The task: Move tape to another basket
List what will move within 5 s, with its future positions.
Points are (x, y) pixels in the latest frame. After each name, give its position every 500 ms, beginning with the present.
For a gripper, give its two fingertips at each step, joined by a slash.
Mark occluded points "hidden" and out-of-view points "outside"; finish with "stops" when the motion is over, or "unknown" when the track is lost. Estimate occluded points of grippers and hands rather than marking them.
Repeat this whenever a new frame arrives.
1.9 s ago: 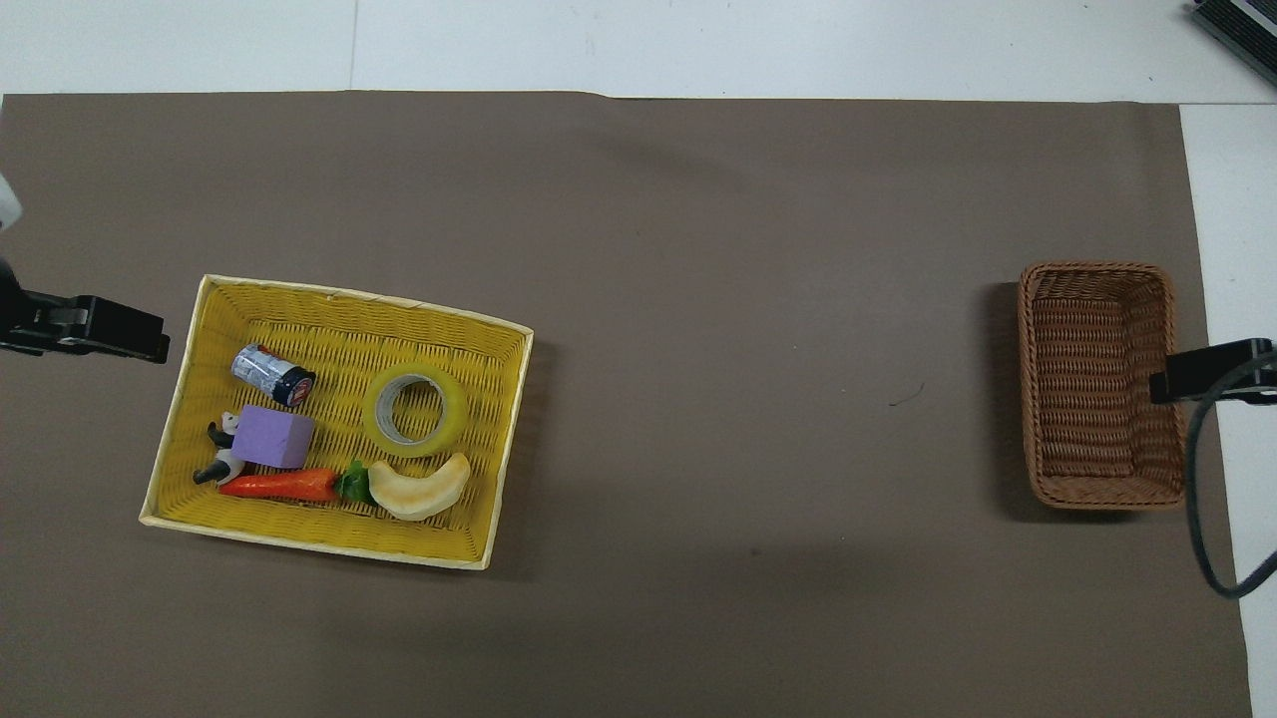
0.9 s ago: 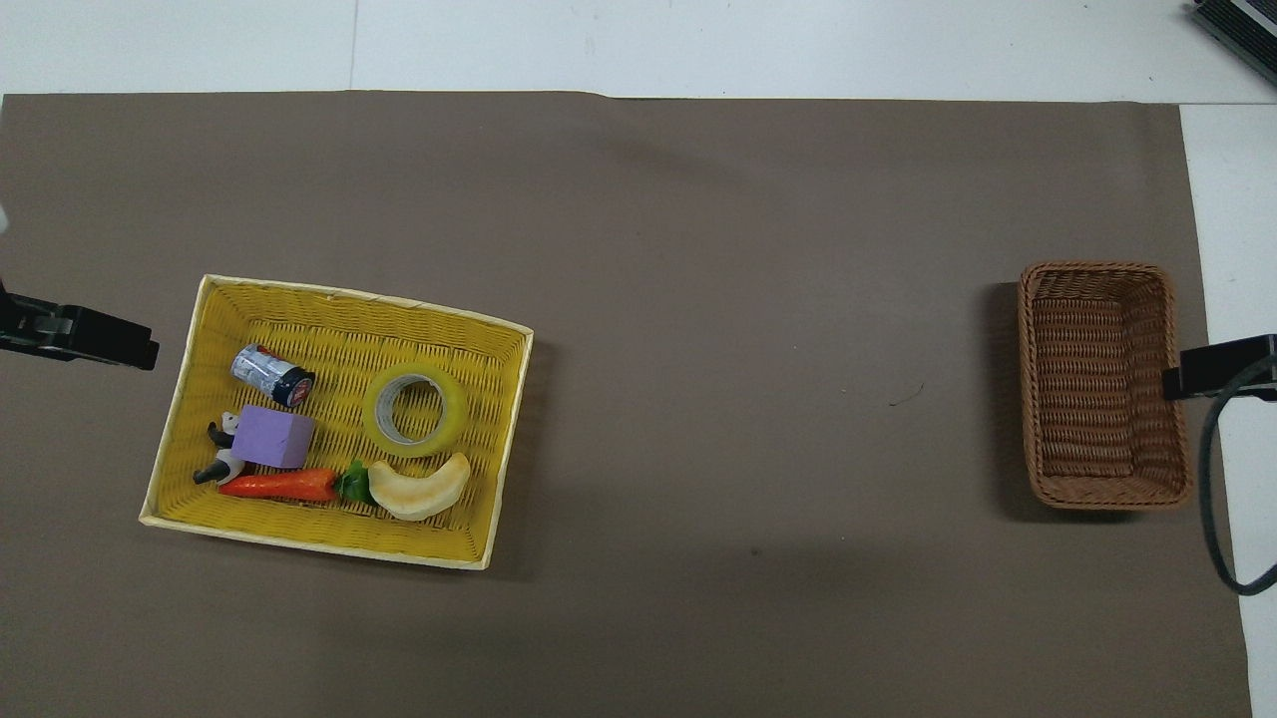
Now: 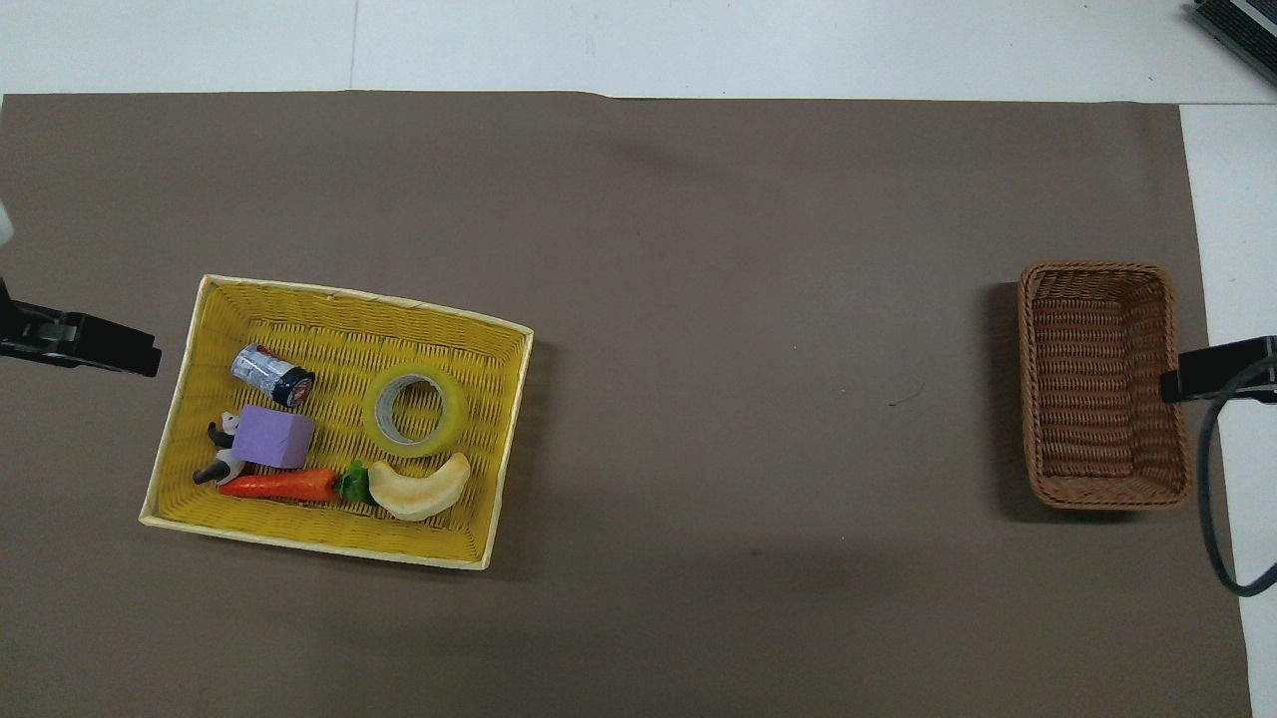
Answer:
yellow tape roll: (415, 411) (415, 411) (415, 411) (415, 411) (415, 411) (415, 411) (413, 409) (399, 400) (450, 381) (571, 397) (722, 426)
robot's left gripper: (148, 361)/(33, 346) (160, 368)/(48, 354) (180, 374)/(73, 360) (220, 377)/(120, 362) (336, 391)/(255, 378) (401, 388)/(329, 389) (387, 415)/(360, 416) (370, 402)/(353, 403) (405, 379)/(387, 382) (545, 406)/(528, 409) (694, 435)/(675, 440)
robot's right gripper: outside/(1173, 386) outside/(1173, 386) outside/(1172, 387) outside/(1170, 388) outside/(1169, 388) outside/(1169, 389) outside/(1168, 389) outside/(1168, 389) (1197, 376)/(1097, 368) (1035, 327)/(967, 307) (872, 327)/(821, 303)

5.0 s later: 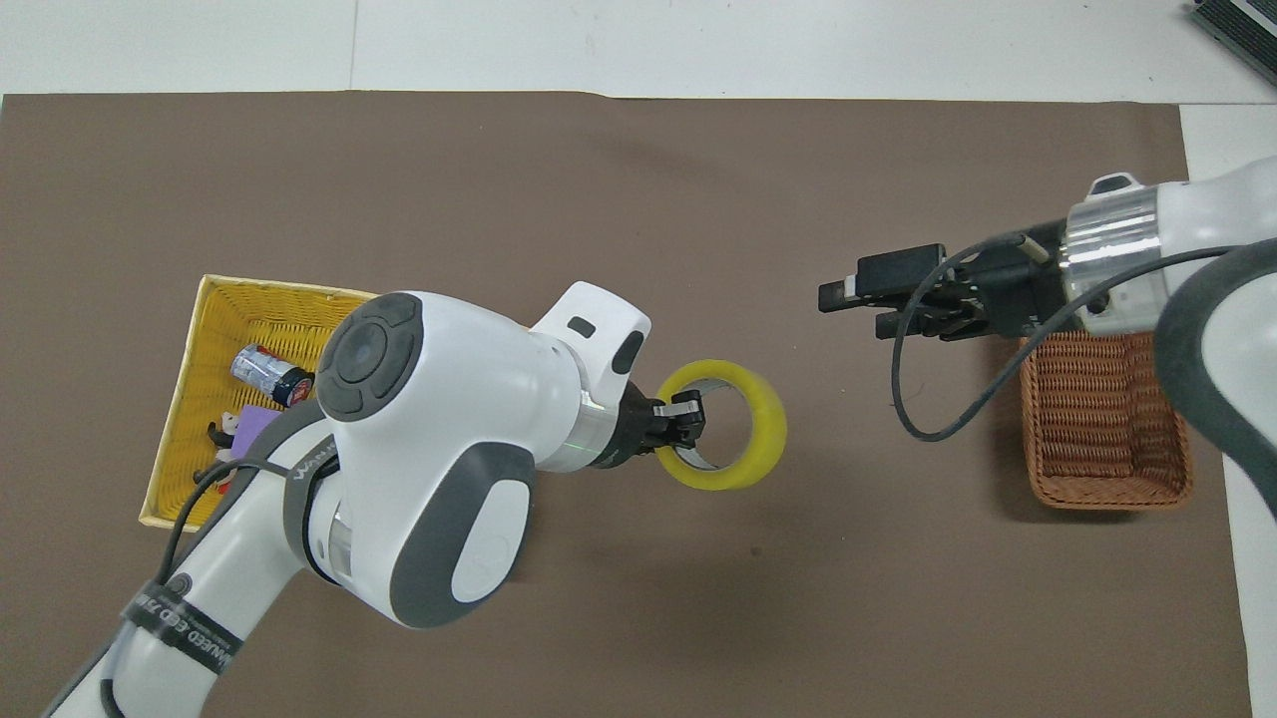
yellow tape roll: (718, 425) (823, 457) (835, 462) (843, 463) (848, 452) (914, 426) (1035, 397) (1119, 382) (1114, 383) (1106, 385) (1101, 392)
robot's left gripper: (689, 434)/(670, 440) (790, 464)/(770, 469) (808, 468)/(787, 473) (809, 467)/(788, 472) (806, 463)/(786, 469) (826, 449)/(741, 483) (652, 395)/(560, 425) (412, 315)/(317, 332) (204, 314)/(94, 314) (188, 329)/(74, 328) (182, 328)/(68, 328)
robot's right gripper: (876, 325)/(824, 300) (886, 362)/(850, 348) (883, 418)/(855, 418) (887, 428)/(862, 430) (865, 427)/(848, 427) (915, 403)/(895, 396) (1077, 375)/(1060, 364) (1149, 370)/(1137, 358) (1136, 372)/(1131, 362) (1131, 372)/(1125, 365) (1119, 383)/(1111, 378)

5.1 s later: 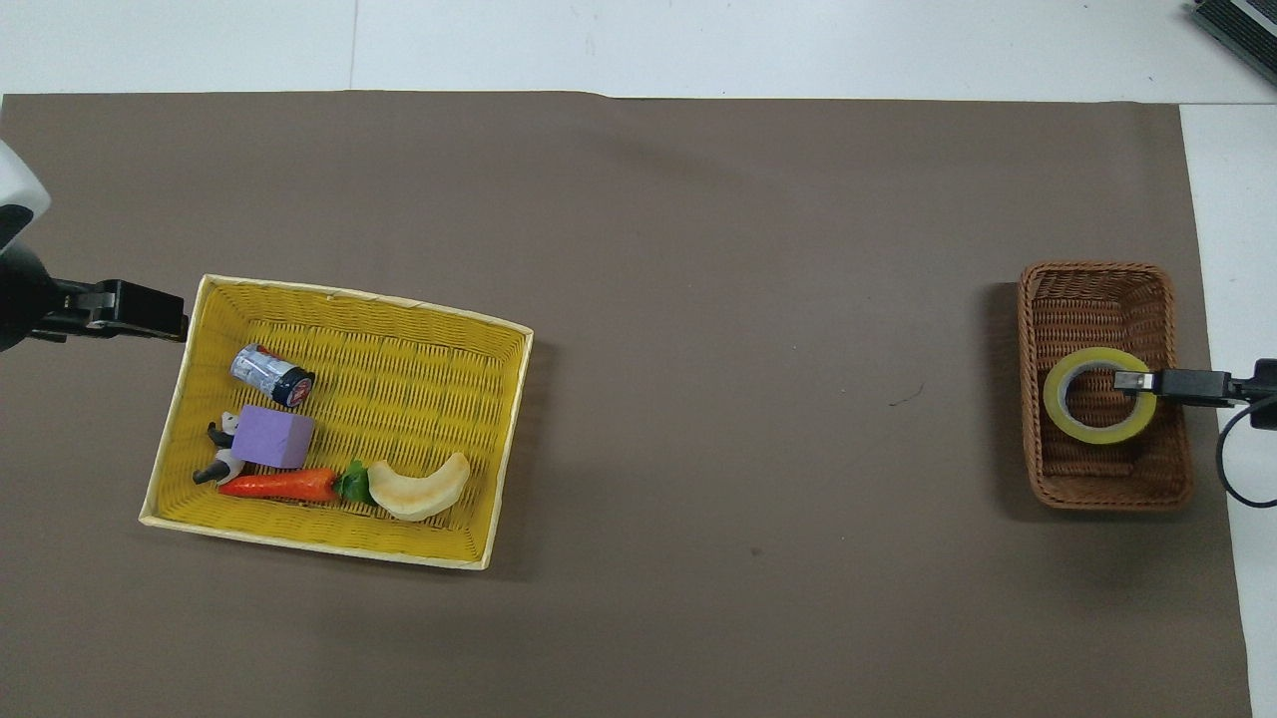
robot's left gripper: (176, 327)/(61, 327) (136, 321)/(20, 327) (118, 320)/(2, 328) stops
robot's right gripper: (1124, 383)/(1114, 377) (1169, 318)/(1140, 318) (1206, 261)/(1140, 262) (1176, 263)/(1089, 256) (1121, 294)/(1027, 278) (1208, 325)/(1098, 304) outside/(1166, 349) (1267, 390)/(1144, 376) outside/(1170, 400) stops

